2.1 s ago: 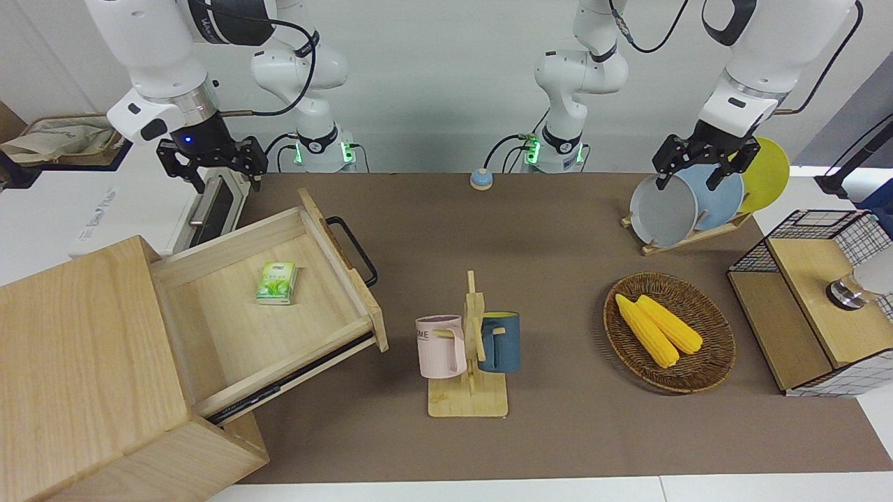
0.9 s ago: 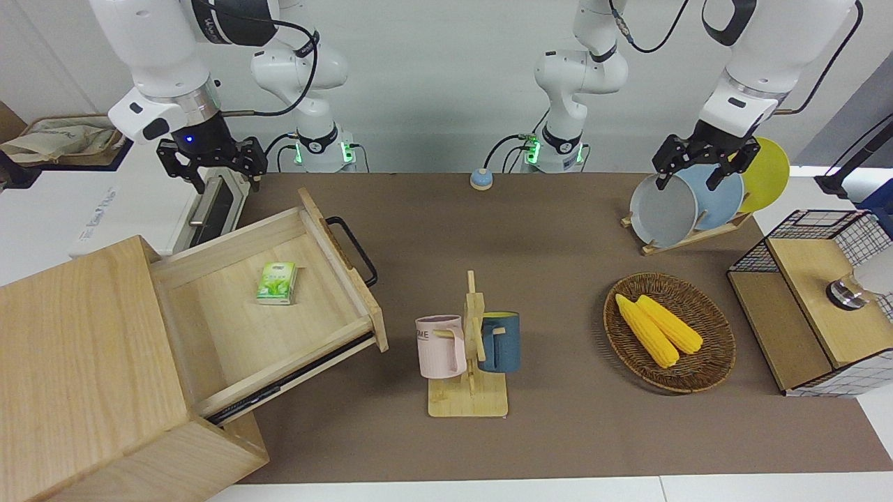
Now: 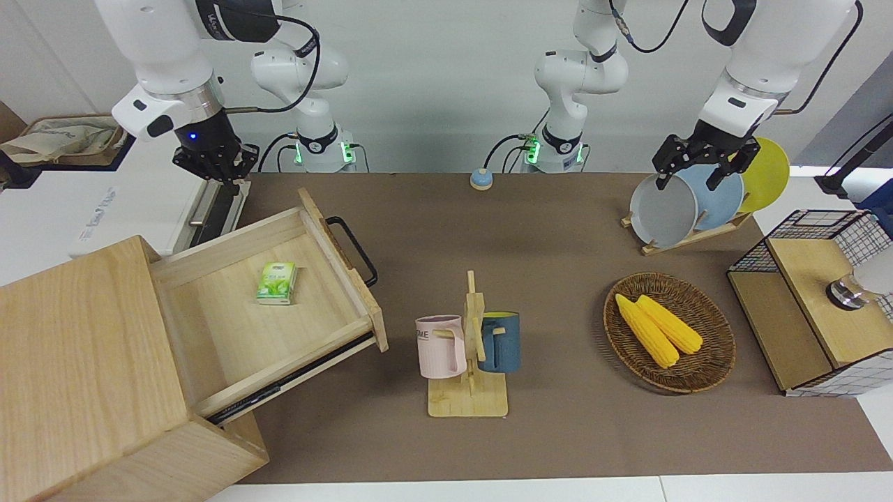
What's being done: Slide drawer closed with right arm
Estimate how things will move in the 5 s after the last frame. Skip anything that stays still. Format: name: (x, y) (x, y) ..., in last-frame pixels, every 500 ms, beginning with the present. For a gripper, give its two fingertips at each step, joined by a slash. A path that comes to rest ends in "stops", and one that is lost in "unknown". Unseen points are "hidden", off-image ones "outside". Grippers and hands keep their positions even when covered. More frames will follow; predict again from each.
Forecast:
wooden drawer with black handle: (261, 307) (261, 307) (261, 307) (261, 307) (261, 307) (261, 307) (261, 307) (261, 307) (259, 308) (235, 319) (206, 332)
small green packet: (276, 283) (276, 283) (276, 283) (276, 283) (276, 283) (276, 283) (276, 283) (276, 283) (274, 284) (249, 295) (217, 308)
robot's right gripper: (235, 191)/(235, 191) (239, 175)/(239, 175) (270, 166)/(270, 166) (316, 159)/(316, 159) (373, 183)/(374, 183) (398, 218)/(399, 219) (391, 235)/(392, 235) (379, 249)/(380, 250) (372, 257)/(372, 257) (356, 268)/(356, 268) (317, 280)/(317, 280)

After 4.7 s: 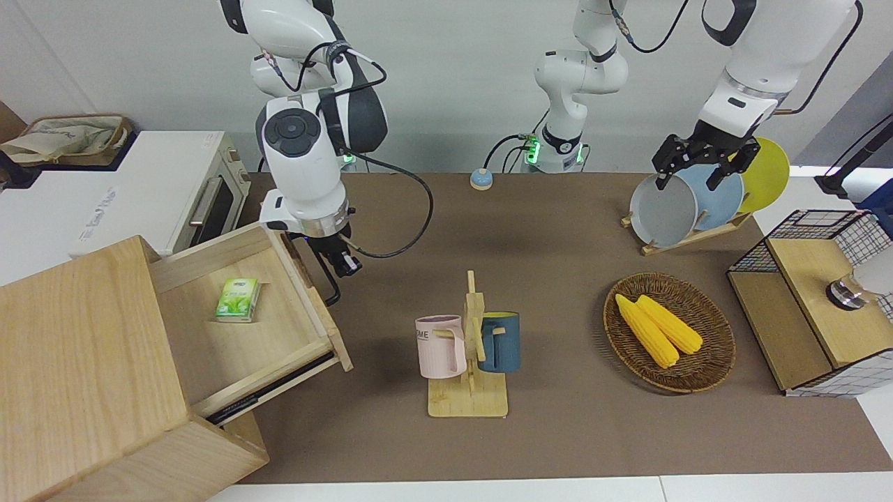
wooden drawer with black handle: (225, 323) (197, 336) (169, 348) (146, 358) (125, 367) (110, 374) stops
small green packet: (237, 300) (207, 313) (177, 325) hidden hidden hidden hidden hidden hidden hidden hidden
robot's right gripper: (341, 272)/(342, 273) (307, 283)/(308, 284) (280, 288)/(280, 288) (255, 290)/(255, 290) (243, 291)/(243, 291) (223, 291)/(224, 291) (223, 291)/(223, 292) (223, 292)/(223, 292) (241, 290)/(242, 290) (274, 254)/(275, 254) (271, 215)/(272, 215)

